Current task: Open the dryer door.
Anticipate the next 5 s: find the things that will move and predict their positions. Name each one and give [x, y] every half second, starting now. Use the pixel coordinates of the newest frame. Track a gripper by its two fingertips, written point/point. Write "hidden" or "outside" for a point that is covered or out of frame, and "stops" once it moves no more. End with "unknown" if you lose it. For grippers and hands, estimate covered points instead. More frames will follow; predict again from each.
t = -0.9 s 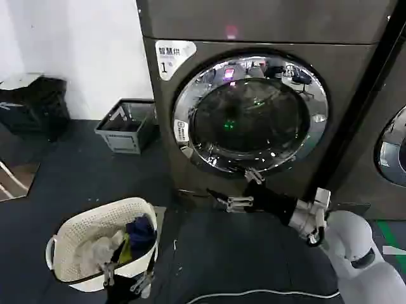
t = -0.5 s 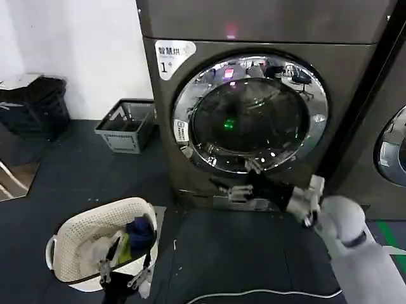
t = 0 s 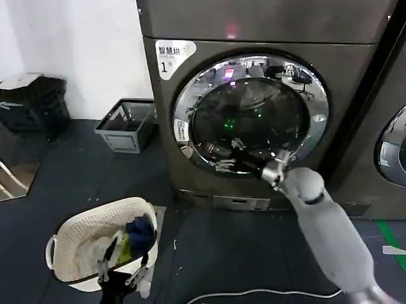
round chrome-rimmed dryer door: [251, 115] [251, 115] [250, 117] [251, 126] [261, 144] [288, 166] [318, 183] [345, 190] [361, 192] [377, 190] [388, 182]
left gripper: [117, 236]/[148, 248] [115, 238]/[147, 249] [112, 235]/[142, 246] [104, 220]/[130, 229] [122, 195]/[146, 204] [178, 186]/[197, 203] [231, 187]/[246, 213] [279, 201]/[291, 234] [320, 208]/[332, 243] [355, 200]/[370, 233] [352, 172]/[368, 200]
right gripper: [201, 159]/[221, 139] [184, 147]/[203, 130] [175, 151]/[192, 134] [185, 179]/[196, 156] [223, 209]/[229, 184] [310, 198]/[332, 183] [363, 191]/[393, 183] outside outside outside outside

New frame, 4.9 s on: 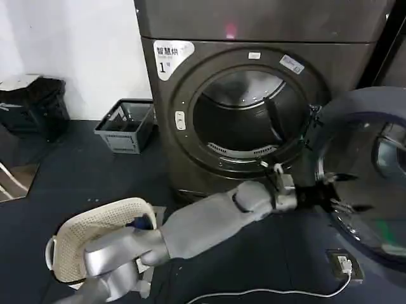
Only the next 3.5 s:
left gripper: [358, 177]/[374, 207] [329, 149]/[348, 174] [304, 117]/[330, 141] [238, 149]/[255, 175] [172, 182]/[180, 209] [105, 214]/[105, 243] [95, 218]/[91, 247] [89, 222]/[83, 251]

